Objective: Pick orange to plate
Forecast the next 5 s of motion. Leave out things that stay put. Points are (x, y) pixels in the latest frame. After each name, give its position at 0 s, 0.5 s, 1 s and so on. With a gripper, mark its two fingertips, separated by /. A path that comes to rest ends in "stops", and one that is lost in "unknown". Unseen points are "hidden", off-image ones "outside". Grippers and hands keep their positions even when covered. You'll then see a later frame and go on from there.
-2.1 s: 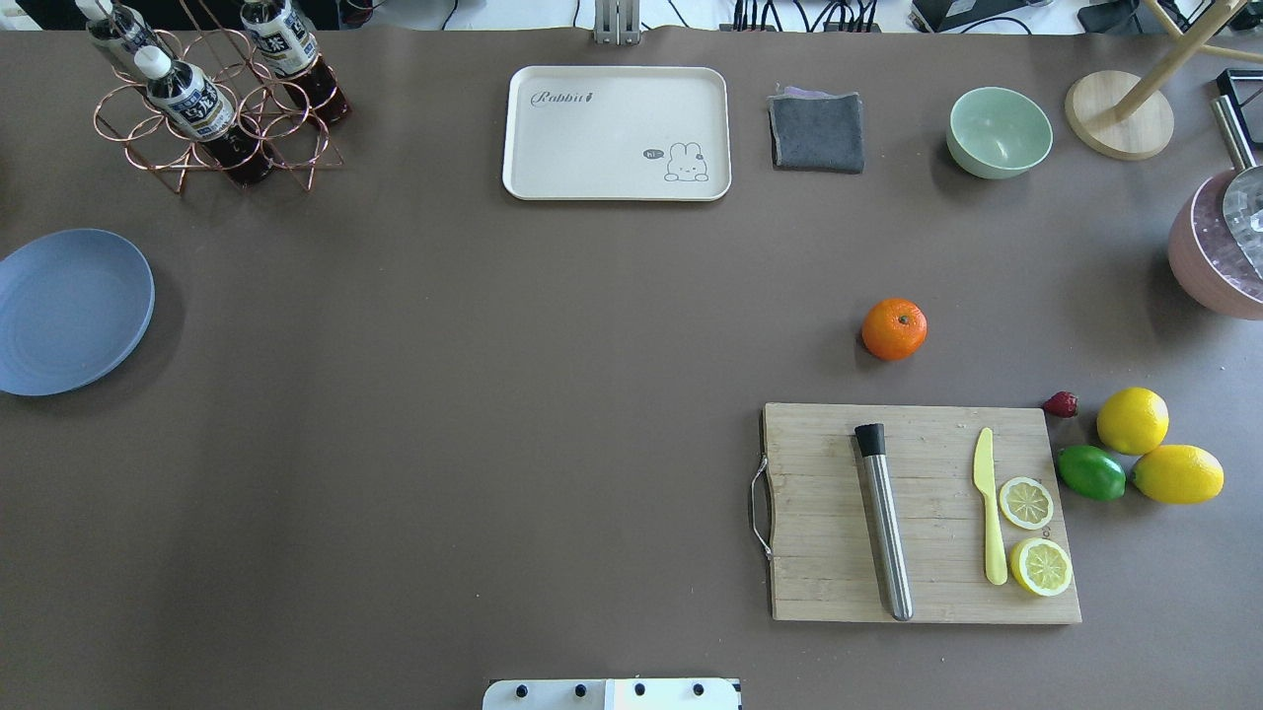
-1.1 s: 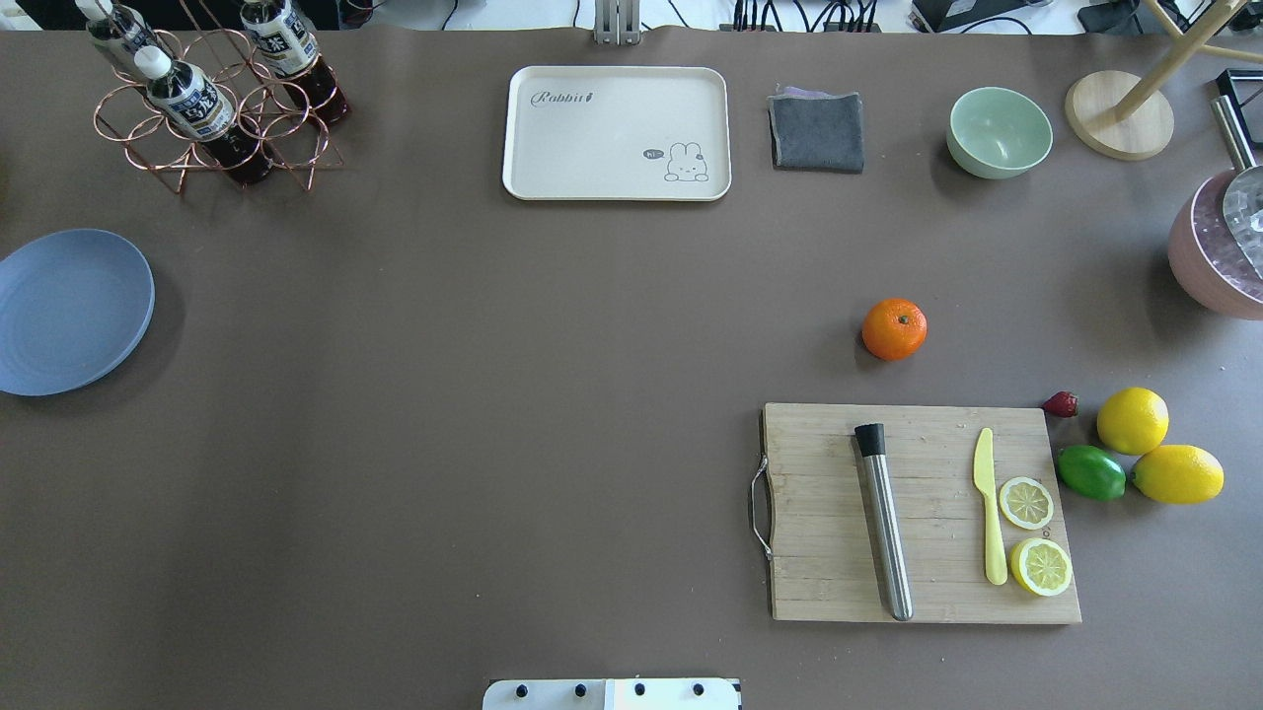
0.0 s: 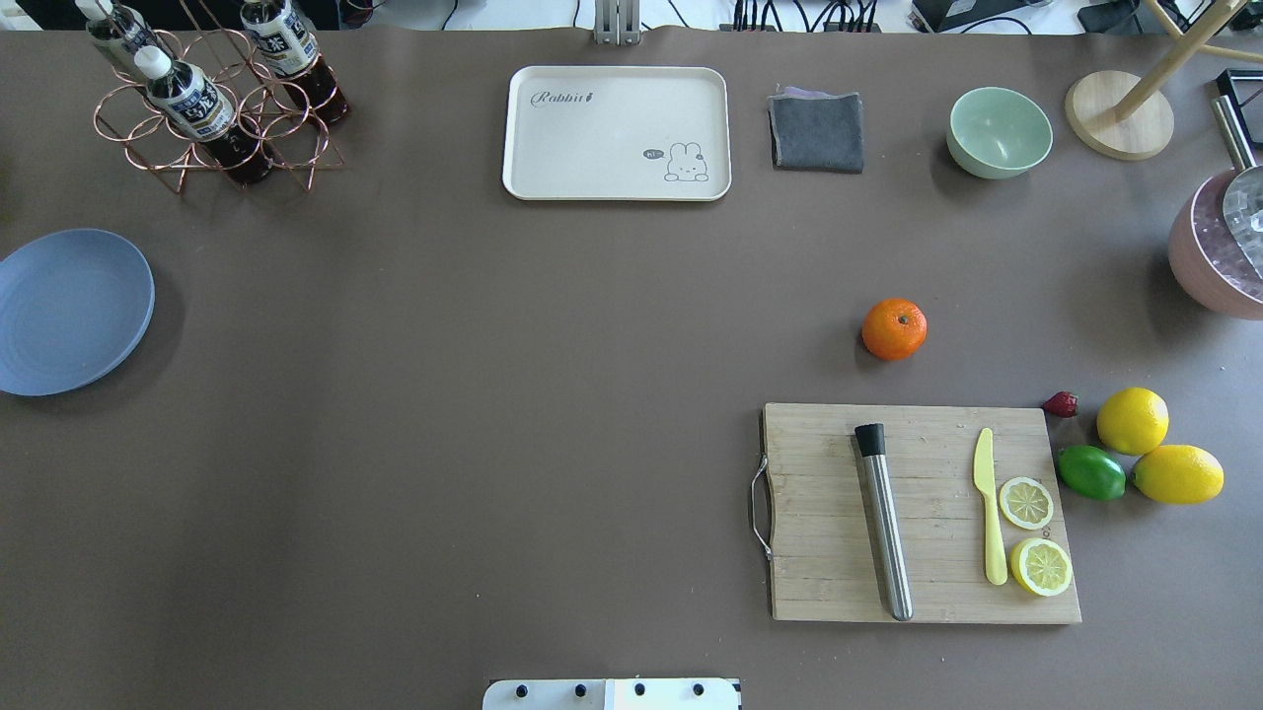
robot's left gripper: outside outside outside outside outside outside outside outside outside/(10, 289) outside/(13, 296) outside/(8, 314)
robot's right gripper: outside outside outside outside outside outside outside (1233, 199)/outside (1220, 192)/outside (1208, 191)/outside (1209, 188)/outside

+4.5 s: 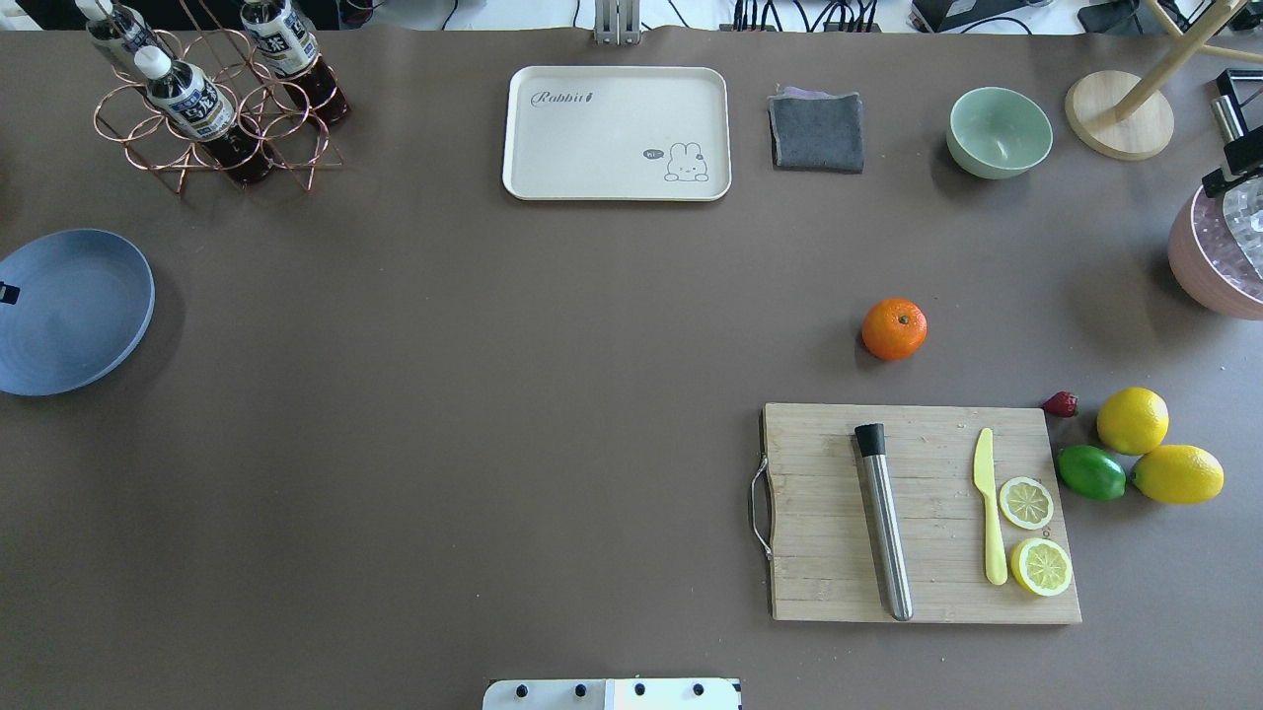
blue plate: (65, 312) (68, 323) (70, 334) (94, 335) (151, 300) (263, 285) (388, 321) (513, 358) (631, 393) stops
robot's left gripper: outside/(13, 297) outside/(8, 314) outside/(2, 323) (17, 315)/(22, 316) (59, 280)/(61, 280) (178, 281)/(181, 280) (373, 302)/(376, 301) (511, 361)/(514, 360) (541, 408)/(544, 407) (531, 411)/(555, 403) (486, 384)/(551, 361)
robot's right gripper: (1208, 190)/outside (1209, 188)/outside (1211, 186)/outside (1211, 186)/outside (1206, 184)/outside (1156, 189)/(1233, 190) (1013, 197)/(1091, 206) (912, 228)/(987, 244) (870, 248)/(941, 265) (865, 259)/(935, 274) (850, 285)/(920, 297)

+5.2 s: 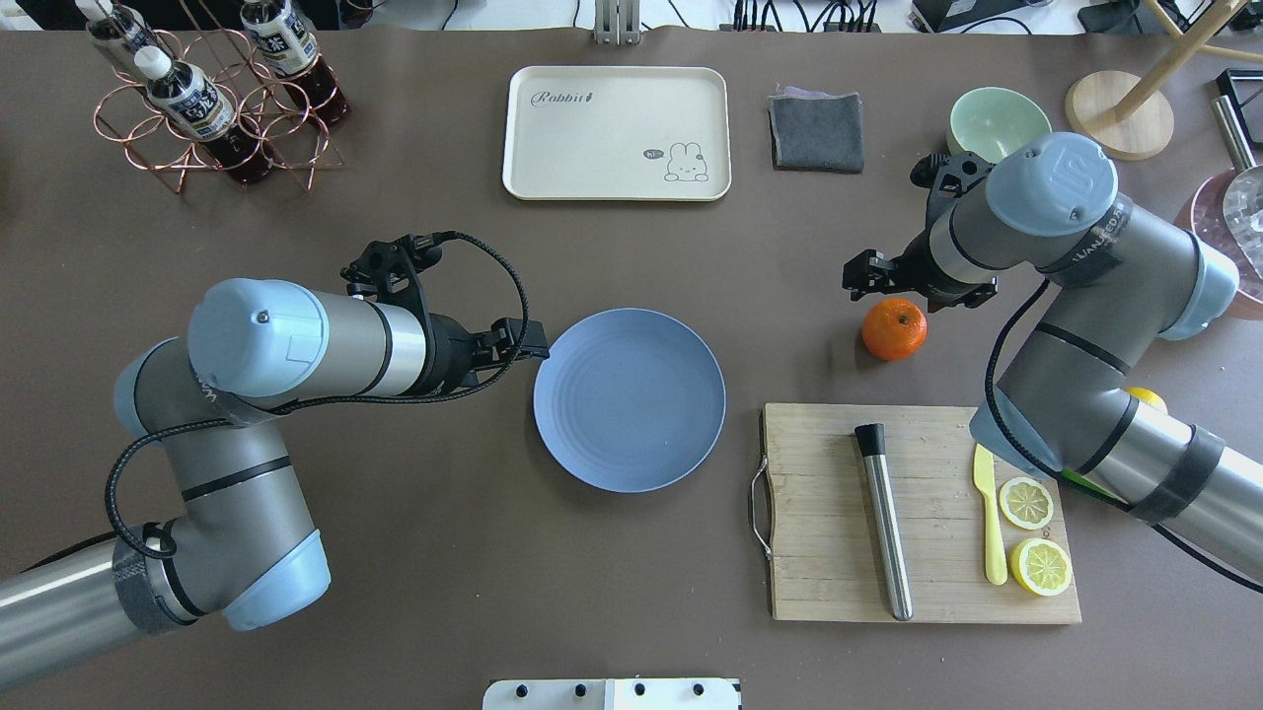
orange: (894, 329) (894, 329) (894, 329) (886, 329) (870, 305) (776, 333) (672, 368) (650, 387) (632, 404) stops
robot's left gripper: (478, 375)/(543, 350) (475, 369)/(540, 346) (467, 357)/(532, 334) (466, 356)/(531, 333) (454, 335)/(520, 314) (344, 235)/(413, 237) (267, 170)/(339, 176) (190, 182)/(263, 184) (157, 179)/(231, 185) (156, 180)/(229, 185) (65, 189)/(141, 203)
robot's right gripper: (855, 294)/(925, 304) (866, 304)/(935, 313) (853, 311)/(922, 319) (848, 319)/(913, 326) (841, 296)/(897, 302) (734, 290)/(794, 298) (642, 354)/(702, 356) (603, 397)/(662, 395) (601, 399)/(659, 397) (588, 388)/(662, 390) (643, 352)/(725, 359)

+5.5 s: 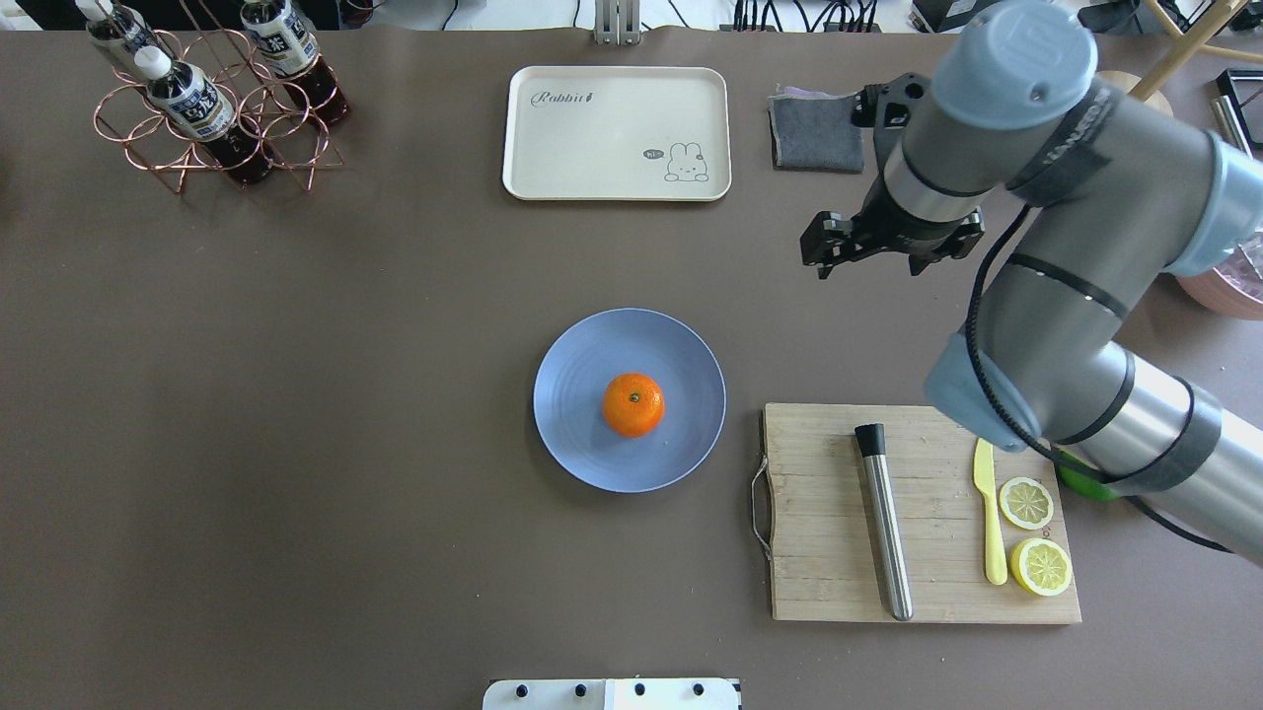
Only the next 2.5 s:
robot's right gripper: (829, 270)/(913, 266) (1108, 204)/(1190, 193) outside outside outside outside

